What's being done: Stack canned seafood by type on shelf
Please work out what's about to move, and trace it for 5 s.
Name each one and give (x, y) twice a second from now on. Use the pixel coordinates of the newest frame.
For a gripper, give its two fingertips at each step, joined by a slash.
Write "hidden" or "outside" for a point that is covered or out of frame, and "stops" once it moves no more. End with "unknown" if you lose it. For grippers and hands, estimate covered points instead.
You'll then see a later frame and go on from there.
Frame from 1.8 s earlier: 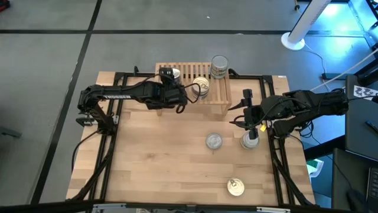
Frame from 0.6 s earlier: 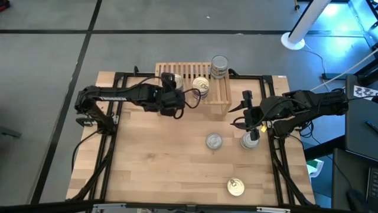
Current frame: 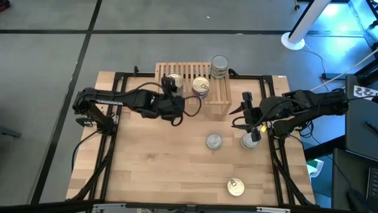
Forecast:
silver flat can: (214, 141) (214, 141) (214, 141) (214, 141) (214, 141) (214, 141) (214, 141) (214, 141) (214, 145) (212, 152) (212, 154)
robot's left gripper: (178, 87)/(177, 97) (185, 103)/(187, 113) (192, 128)/(197, 136) (202, 139)/(208, 146) (205, 142)/(210, 148) (204, 139)/(209, 143) (204, 140)/(209, 144) (204, 141)/(209, 145) (205, 145)/(207, 147) stops
robot's right gripper: (232, 126)/(229, 115) (237, 128)/(235, 118) (237, 131)/(235, 121) (230, 141)/(229, 132) (228, 144)/(228, 136) (226, 144)/(228, 136) (223, 144)/(225, 136) (223, 144)/(225, 137) (225, 147)/(226, 140) stops

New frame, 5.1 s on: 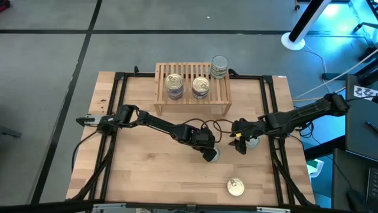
robot's right gripper: (229, 145)/(230, 137) (226, 146)/(228, 139) (225, 146)/(226, 139) (222, 147)/(223, 140) (221, 148)/(223, 141) (221, 148)/(223, 142) (221, 149)/(223, 142) (219, 151)/(220, 145) (219, 151)/(220, 144) (221, 151)/(222, 144) (222, 153)/(223, 146)

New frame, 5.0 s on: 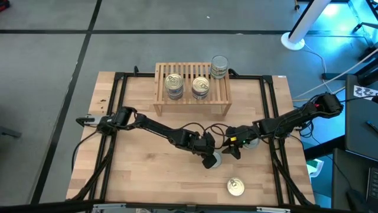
silver flat can: (213, 160) (213, 160) (213, 161) (212, 162) (212, 162) (211, 163) (211, 164) (209, 164) stops
robot's left gripper: (210, 151)/(210, 151) (211, 152)/(211, 152) (210, 153)/(210, 153) (210, 154)/(210, 154) (210, 154)/(210, 154) (210, 154)/(210, 154) (211, 154)/(211, 154) (211, 153)/(211, 153) (210, 152)/(210, 152) (200, 161)/(201, 163) (197, 162)/(199, 166)
robot's right gripper: (222, 153)/(223, 146) (221, 153)/(221, 147) (217, 157)/(217, 151) (217, 158)/(217, 151) (215, 159)/(215, 152) (215, 162)/(213, 156) (214, 162)/(213, 156) (213, 160)/(213, 158) (213, 159)/(213, 159) (214, 162)/(214, 160) (218, 168)/(215, 162)

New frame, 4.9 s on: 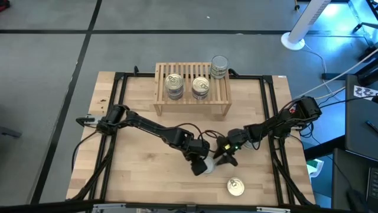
silver flat can: (207, 165) (207, 165) (207, 165) (207, 165) (206, 167) (207, 163) (210, 156) (211, 153) (213, 150) (215, 151) (218, 153)
robot's left gripper: (197, 161)/(200, 165) (197, 160)/(199, 164) (197, 160)/(200, 163) (198, 160)/(201, 163) (199, 161)/(199, 161) (200, 158)/(200, 158) (203, 151)/(203, 151) (205, 148)/(205, 148) (207, 146)/(207, 146) (208, 147)/(208, 147) (211, 148)/(211, 148)
robot's right gripper: (215, 165)/(213, 159) (222, 170)/(216, 163) (226, 166)/(219, 157) (225, 163)/(221, 154) (224, 167)/(219, 159) (223, 164)/(218, 156) (224, 161)/(219, 154) (223, 159)/(218, 152) (223, 159)/(218, 152) (224, 161)/(220, 155) (226, 162)/(223, 156)

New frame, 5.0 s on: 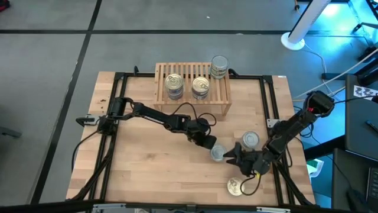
silver flat can: (218, 153) (219, 154) (220, 155) (221, 155) (222, 155) (222, 156) (223, 152) (226, 130) (227, 104) (223, 94) (221, 92)
robot's left gripper: (211, 148)/(211, 148) (212, 149)/(212, 149) (213, 149)/(213, 149) (215, 150)/(215, 150) (215, 150)/(216, 150) (215, 152)/(216, 154) (213, 150)/(215, 152) (202, 132)/(203, 137) (205, 129)/(206, 134) stops
robot's right gripper: (226, 162)/(223, 156) (227, 162)/(224, 157) (227, 159)/(224, 155) (226, 159)/(224, 155) (225, 159)/(224, 156) (224, 161)/(223, 157) (225, 158)/(224, 154) (231, 138)/(232, 134) (226, 108)/(227, 104) (224, 97)/(225, 93) (222, 94)/(223, 89)

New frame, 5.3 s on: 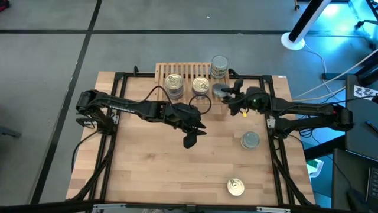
robot's left gripper: (206, 128)/(206, 134) (206, 128)/(206, 134) (206, 128)/(206, 134) (206, 128)/(206, 133) (206, 129)/(206, 134) (206, 128)/(206, 134) (206, 127)/(206, 132) (206, 127)/(206, 132) (206, 123)/(207, 128) (206, 120)/(208, 125) (211, 120)/(213, 125)
robot's right gripper: (221, 96)/(221, 90) (221, 96)/(221, 90) (221, 96)/(221, 89) (220, 94)/(220, 88) (218, 92)/(219, 86) (221, 90)/(222, 83) (217, 95)/(219, 85) (217, 94)/(218, 87) (218, 93)/(218, 88) (215, 97)/(215, 93) (213, 101)/(213, 96)

